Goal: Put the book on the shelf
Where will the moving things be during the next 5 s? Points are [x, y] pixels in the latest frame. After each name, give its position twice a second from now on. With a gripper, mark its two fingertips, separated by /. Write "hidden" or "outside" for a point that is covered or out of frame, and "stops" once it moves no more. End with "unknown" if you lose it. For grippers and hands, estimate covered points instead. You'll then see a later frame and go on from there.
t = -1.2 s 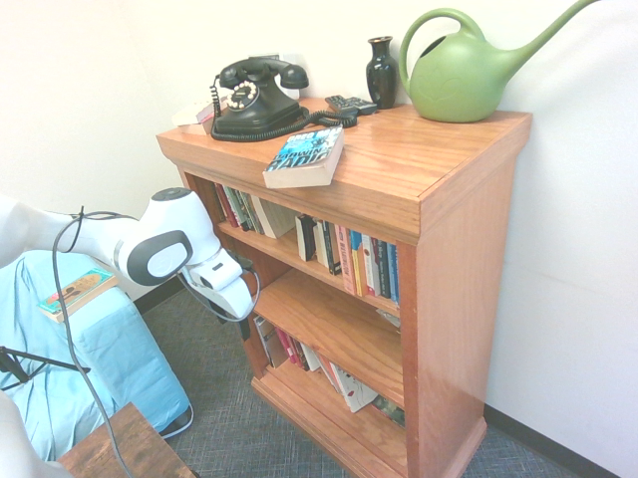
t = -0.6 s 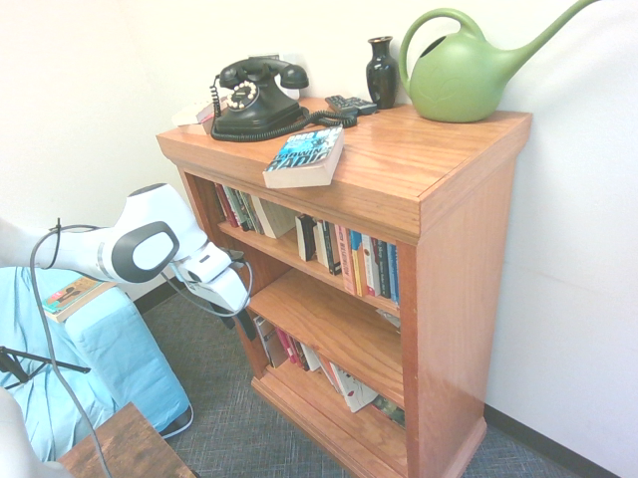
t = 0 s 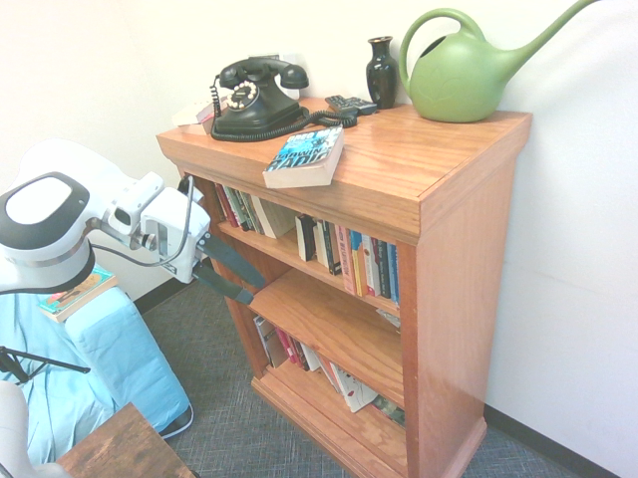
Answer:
blue paperback book: [304, 157] [304, 157] [304, 157] [307, 157] [308, 158] [307, 158] [297, 159] [252, 168] [211, 216] [211, 249] [242, 241]
gripper: [264, 275]/[254, 293] [292, 170]/[291, 215] [294, 150]/[294, 196] [332, 147]/[327, 193] [332, 147]/[327, 193] [325, 159]/[322, 189] [317, 166]/[316, 181] [268, 187]/[267, 194] [183, 254]/[180, 256] [202, 285]/[198, 284] [239, 277]/[235, 277]

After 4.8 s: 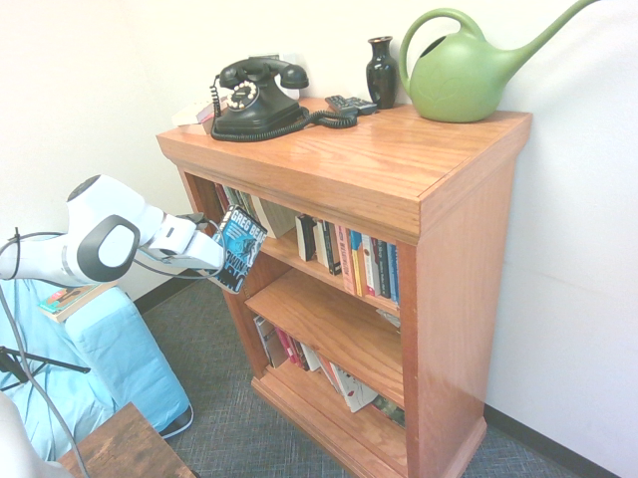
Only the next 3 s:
blue paperback book: [233, 249] [255, 229] [258, 227] [261, 224] [263, 223] [268, 221] [273, 223]
gripper: [228, 281]/[223, 281] [252, 258]/[247, 257] [266, 251]/[261, 251] [265, 250]/[260, 250] [263, 248]/[259, 248] [266, 246]/[262, 246] [268, 243]/[259, 243]

